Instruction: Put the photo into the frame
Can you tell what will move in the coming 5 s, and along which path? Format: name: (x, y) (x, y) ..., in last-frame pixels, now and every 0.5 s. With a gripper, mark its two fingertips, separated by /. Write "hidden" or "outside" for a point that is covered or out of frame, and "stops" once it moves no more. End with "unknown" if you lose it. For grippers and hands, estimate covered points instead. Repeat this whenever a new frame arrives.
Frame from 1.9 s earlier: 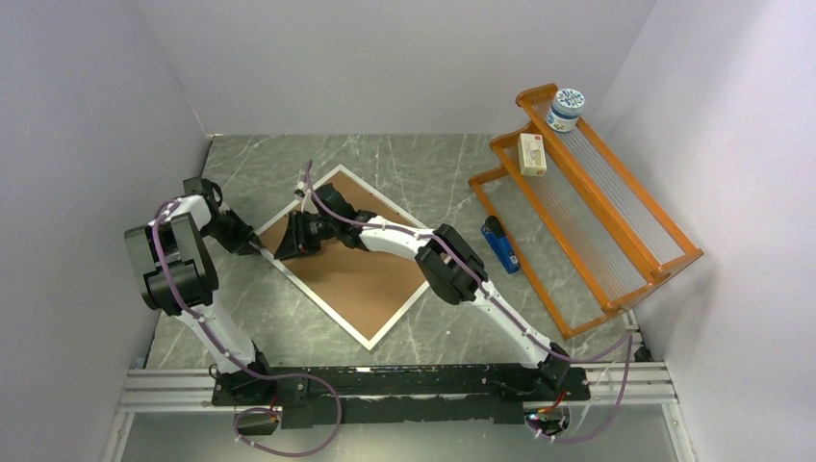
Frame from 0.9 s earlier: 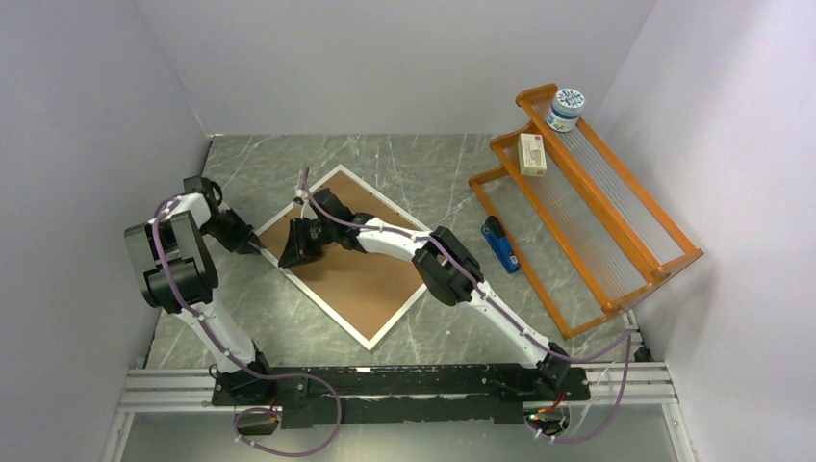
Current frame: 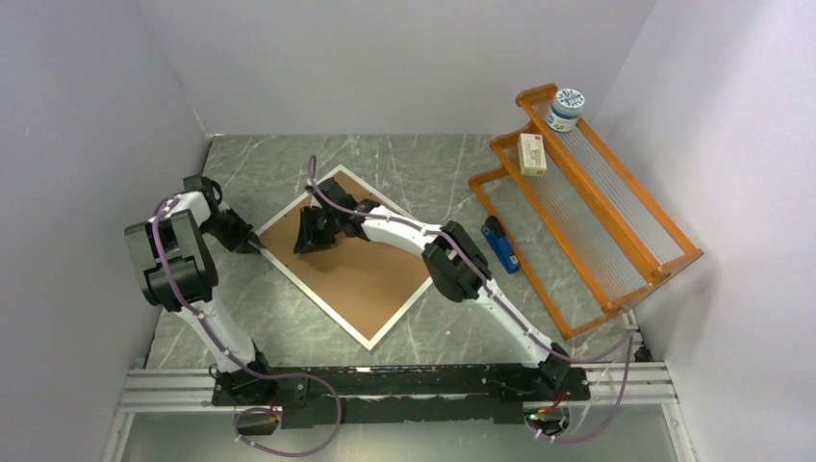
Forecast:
robot's left gripper: (261, 251)/(264, 248) (258, 253)/(274, 234) (281, 273)/(294, 257) (287, 273)/(290, 269) (287, 273)/(290, 269) (287, 273)/(290, 269) (295, 271)/(310, 255) (301, 280)/(307, 275) (300, 281)/(303, 278) (295, 285)/(298, 283) (294, 286)/(297, 284)
robot's right gripper: (298, 251)/(303, 251) (312, 279)/(322, 276) (304, 298)/(308, 296) (310, 288)/(313, 287) (313, 287)/(315, 287) (318, 275)/(325, 274) (343, 304)/(349, 302) (339, 318)/(342, 316) (347, 313)/(349, 312) stops

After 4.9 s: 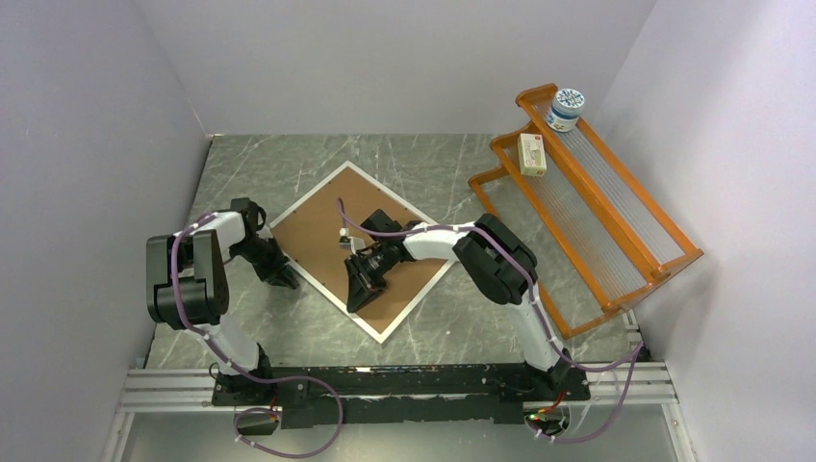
robot's left gripper: (294, 286)/(297, 284) (294, 286)/(297, 284) (294, 287)/(297, 284) (285, 278)/(302, 262) (291, 277)/(309, 255) (300, 253)/(312, 236) (298, 211)/(304, 200) (291, 220)/(304, 199) (263, 260)/(281, 239) (280, 281)/(280, 280) (285, 292)/(285, 292)
robot's right gripper: (350, 310)/(353, 310) (355, 303)/(358, 303) (361, 291)/(366, 292) (392, 220)/(415, 217) (409, 204)/(438, 202) (414, 226)/(439, 226) (398, 254)/(418, 256) (388, 272)/(412, 269) (335, 265)/(347, 260) (294, 298)/(298, 297) (292, 305)/(295, 305)

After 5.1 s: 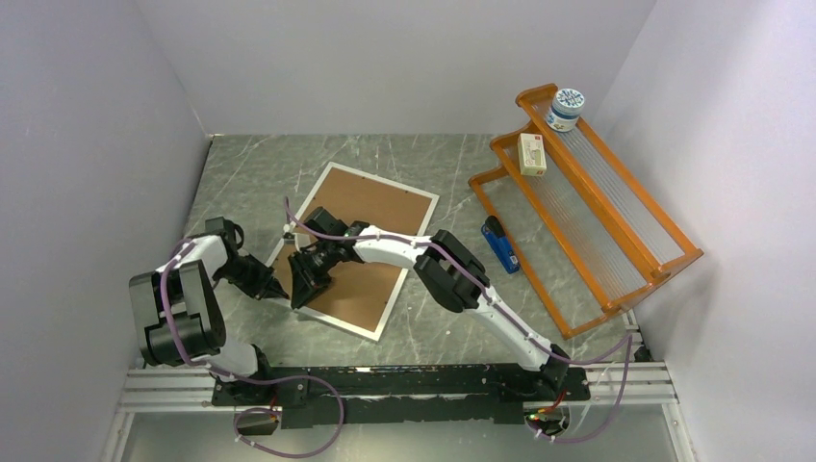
robot's left gripper: (286, 295)/(286, 295) (286, 295)/(286, 295) (287, 295)/(287, 295) (287, 294)/(287, 294) (288, 293)/(288, 293) (283, 275)/(287, 269) (285, 285)/(287, 282) (282, 289)/(284, 287) (280, 295)/(281, 295) (279, 297)/(280, 296) (264, 263)/(277, 250)
robot's right gripper: (293, 307)/(296, 307) (296, 302)/(299, 302) (298, 301)/(302, 301) (304, 290)/(308, 290) (323, 272)/(329, 272) (328, 307)/(333, 306) (335, 320)/(340, 319) (341, 312)/(345, 312) (344, 306)/(348, 307) (346, 292)/(350, 293) (367, 265)/(375, 264)

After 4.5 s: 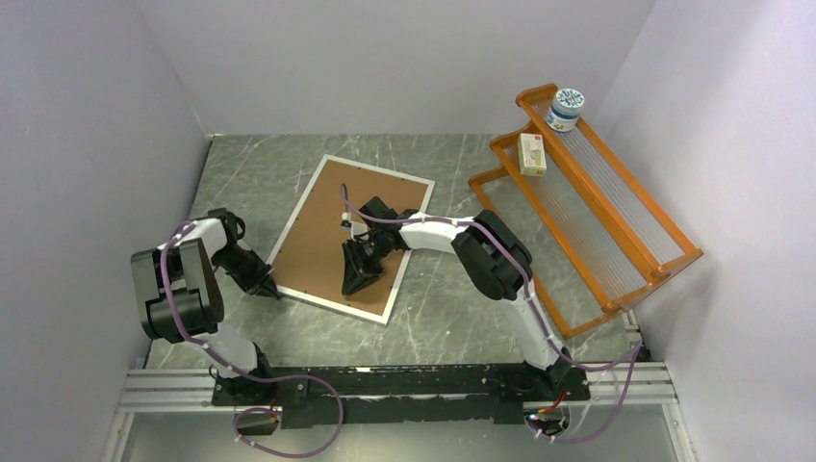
white picture frame: (349, 235) (349, 235) (354, 235) (362, 236) (374, 239) (385, 241) (390, 242) (395, 243) (399, 244) stops
robot's left gripper: (279, 297)/(280, 296) (262, 260)/(277, 245) (269, 243)/(287, 227) (301, 260)/(308, 254) (316, 285)/(322, 279) (262, 277)/(282, 257) (239, 297)/(260, 273) (235, 298)/(253, 276) (263, 304)/(279, 284) (283, 305)/(298, 285) (310, 303)/(323, 285)
robot's right gripper: (346, 292)/(350, 292) (370, 262)/(379, 261) (409, 231)/(421, 232) (407, 215)/(419, 217) (386, 227)/(400, 227) (340, 251)/(360, 248) (317, 261)/(343, 251) (323, 265)/(332, 261) (349, 280)/(357, 277) (346, 275)/(356, 272) (352, 272)/(353, 272)

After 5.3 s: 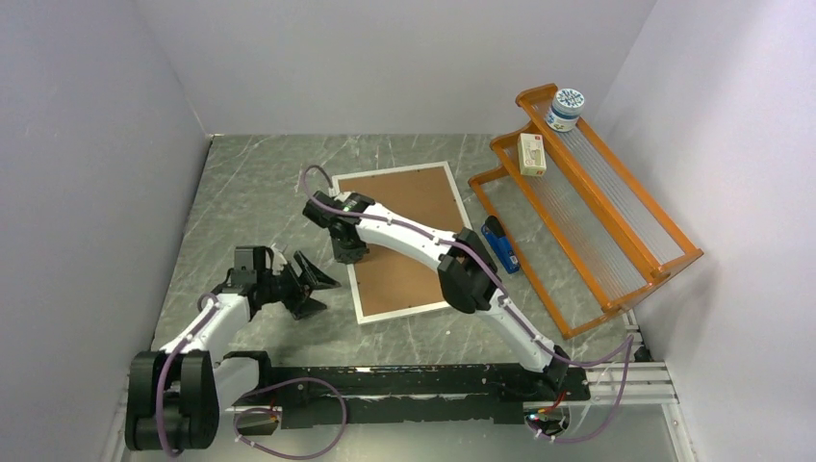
white picture frame: (404, 240) (402, 232) (402, 229) (386, 214) (369, 199) (357, 186) (363, 185) (373, 197) (395, 209) (399, 213) (385, 221)
robot's left gripper: (326, 305)/(339, 284) (350, 289)/(357, 275) (360, 277)/(361, 274) (347, 244)/(350, 241) (315, 207)/(320, 205) (305, 179)/(310, 178) (323, 173)/(328, 174) (353, 181)/(358, 183) (379, 208)/(397, 217) (372, 182)/(396, 187) (290, 225)/(313, 208)
robot's right gripper: (353, 260)/(353, 260) (349, 246)/(350, 246) (344, 237)/(345, 237) (361, 196)/(385, 200) (372, 173)/(399, 181) (368, 151)/(397, 167) (348, 109)/(369, 131) (370, 138)/(398, 159) (416, 149)/(434, 162) (446, 178)/(450, 182) (422, 187)/(425, 190)

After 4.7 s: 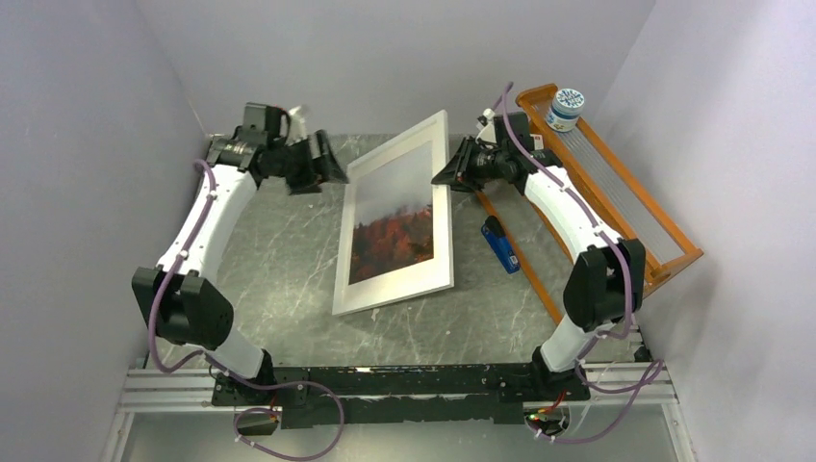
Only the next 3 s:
white picture frame: (394, 214) (379, 227) (364, 246) (366, 253) stops
robot's left gripper: (323, 189)/(348, 180) (287, 242)/(308, 223) (291, 253)/(310, 232) (283, 247)/(306, 226) (247, 209)/(279, 193) (206, 241)/(247, 224) (188, 296)/(233, 275)
robot's right gripper: (434, 181)/(438, 184) (416, 189)/(419, 192) (404, 218)/(416, 225) (419, 220)/(441, 228) (464, 187)/(494, 194) (515, 208)/(552, 221) (528, 243)/(567, 254)

